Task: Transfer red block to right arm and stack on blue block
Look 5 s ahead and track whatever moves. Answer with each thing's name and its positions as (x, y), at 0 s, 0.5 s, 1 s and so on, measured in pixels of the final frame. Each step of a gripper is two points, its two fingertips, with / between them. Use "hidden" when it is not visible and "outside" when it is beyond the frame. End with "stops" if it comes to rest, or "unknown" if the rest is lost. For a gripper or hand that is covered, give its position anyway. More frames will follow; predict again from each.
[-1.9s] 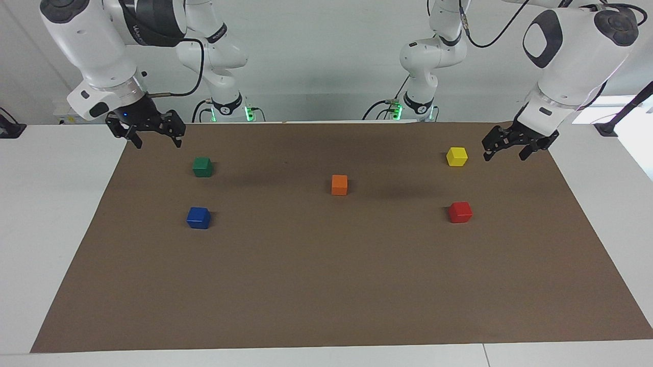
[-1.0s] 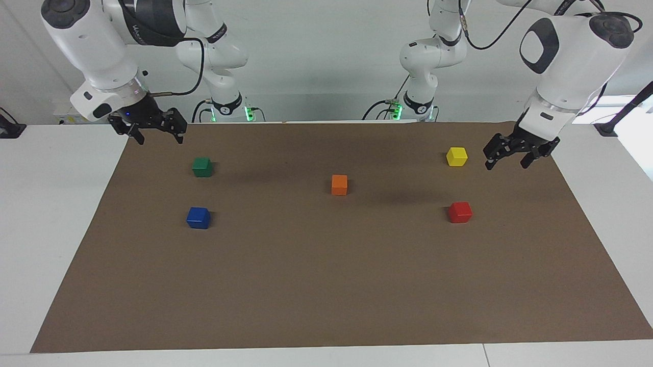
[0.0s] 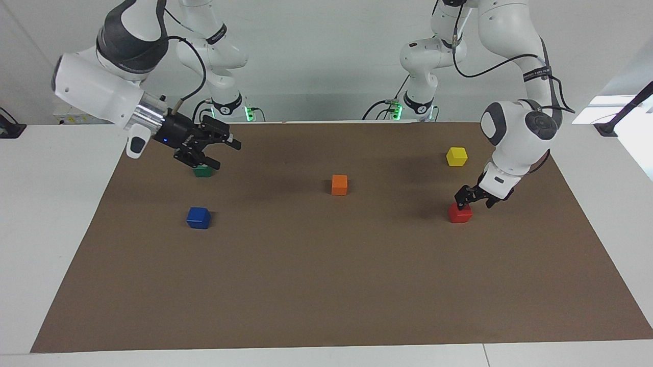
red block: (460, 212) (460, 212) (462, 212) (448, 172) (413, 125) (386, 120) (375, 126) (352, 132) (348, 134) (348, 135) (345, 141)
robot's left gripper: (460, 208)/(487, 206) (449, 216)/(474, 214) (454, 216)/(468, 214) (446, 179)/(458, 174) (409, 130)/(415, 119) (382, 135)/(382, 120) (359, 139)/(354, 122) (349, 147)/(342, 131) (352, 148)/(345, 132) (354, 147)/(347, 130) (418, 141)/(401, 117)
robot's right gripper: (221, 166)/(240, 147) (275, 167)/(281, 145) (314, 155)/(302, 137) (341, 143)/(321, 128) (347, 141)/(327, 126) (353, 141)/(333, 126) (357, 141)/(338, 125) (358, 143)/(340, 126) (361, 140)/(350, 130) (363, 140)/(352, 129) (358, 148)/(348, 137)

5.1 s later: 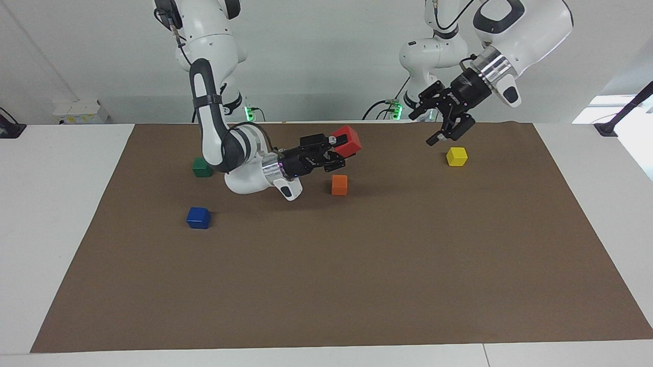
red block: (345, 142) (308, 146) (267, 128) (220, 148) (191, 176) (192, 198) (188, 206) (192, 209) stops
robot's left gripper: (429, 144)/(412, 120) (462, 157)/(460, 139) (483, 163)/(504, 149) (475, 161)/(504, 151) (461, 151)/(492, 145) (469, 154)/(501, 150) stops
robot's right gripper: (355, 148)/(346, 137) (309, 152)/(306, 140) (255, 143)/(266, 132) (197, 158)/(217, 154) (182, 187)/(203, 187) (181, 206)/(200, 207) (178, 212)/(196, 213) (185, 216)/(202, 217) (186, 216)/(203, 217) (185, 216)/(203, 217) (178, 212)/(207, 214)

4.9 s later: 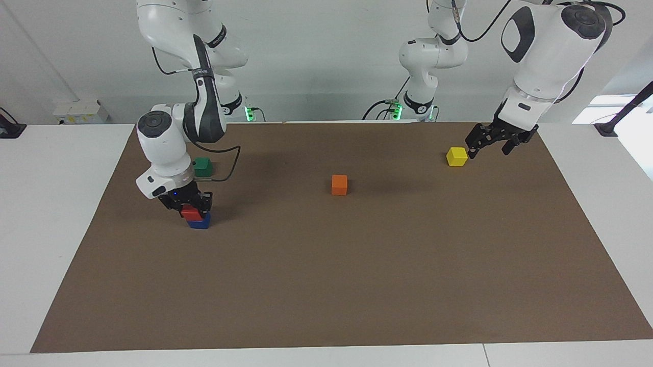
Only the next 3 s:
robot's right gripper: (180, 214)/(207, 215) (163, 192)/(195, 194) (154, 133)/(189, 134) (146, 138)/(180, 138) (135, 140)/(171, 141) stops

